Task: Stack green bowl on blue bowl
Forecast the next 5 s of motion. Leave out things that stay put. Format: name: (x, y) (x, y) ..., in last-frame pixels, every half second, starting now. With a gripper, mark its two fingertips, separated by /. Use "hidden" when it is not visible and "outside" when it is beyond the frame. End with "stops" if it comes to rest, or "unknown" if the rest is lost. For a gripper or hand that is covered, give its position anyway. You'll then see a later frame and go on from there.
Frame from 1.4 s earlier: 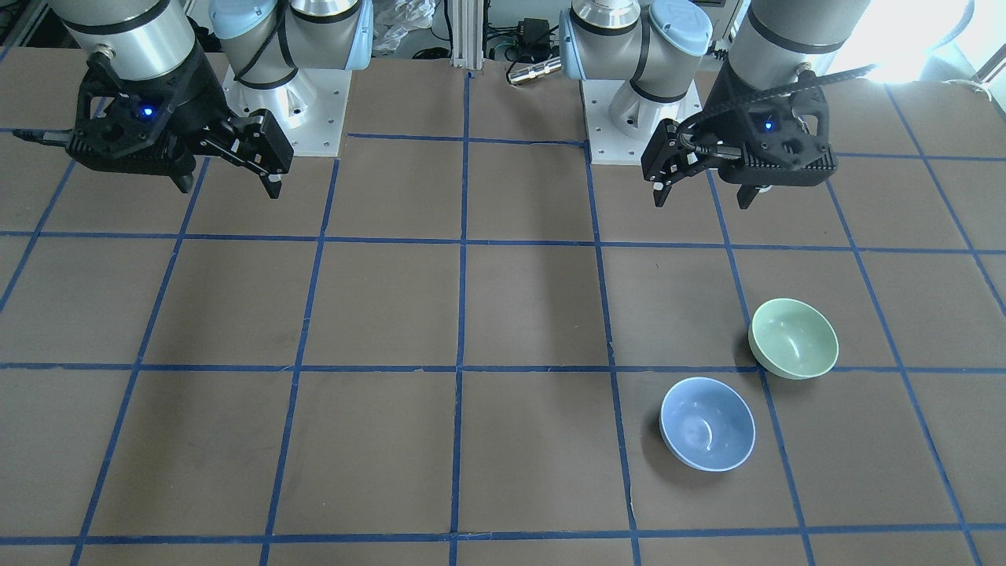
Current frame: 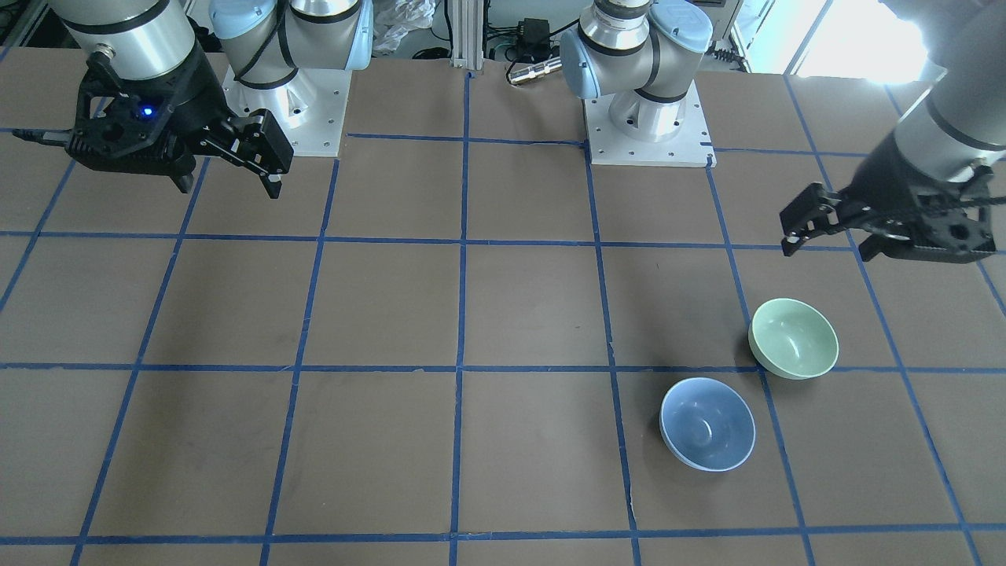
green bowl: (792, 338) (792, 338) (792, 338) (792, 338) (797, 337) (807, 335) (788, 351) (759, 373) (730, 395) (720, 406) (717, 412)
robot's left gripper: (876, 268)/(808, 264) (912, 314)/(852, 312) (888, 341)/(834, 338) (854, 343)/(803, 339) (840, 346)/(805, 342) (833, 342)/(830, 342) (869, 351)/(866, 351) (800, 377)/(797, 377) (764, 400)/(761, 400) (759, 416)/(757, 416) (758, 419)/(755, 419)

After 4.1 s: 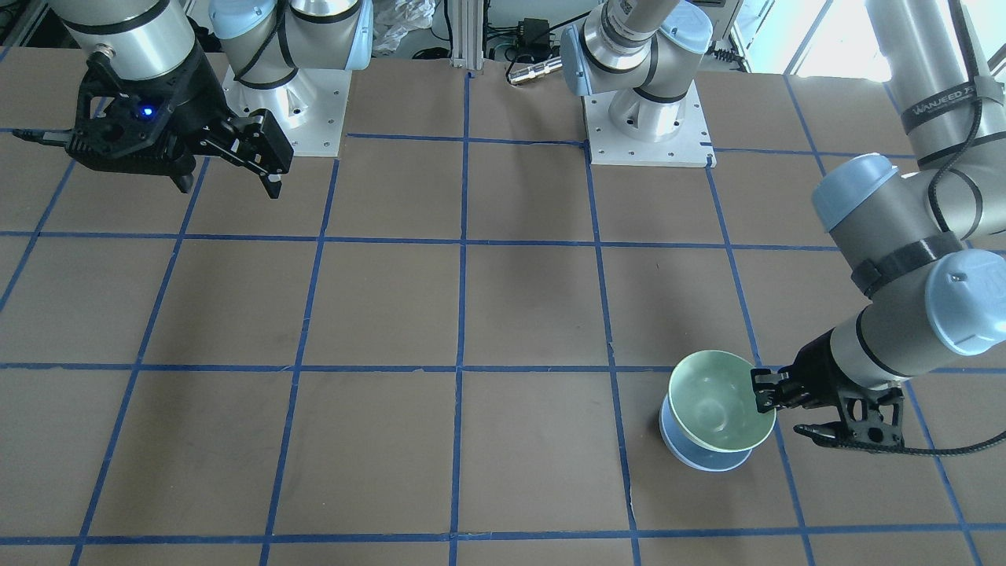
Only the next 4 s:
green bowl: (722, 401) (719, 407) (717, 414) stops
robot's left gripper: (762, 406)/(759, 405) (759, 418)/(756, 418) (757, 418)/(754, 418) (752, 416)/(749, 416) (754, 417)/(749, 416) (780, 419)/(740, 415) (778, 377)/(713, 374) (752, 262)/(676, 260) (743, 222)/(667, 221)

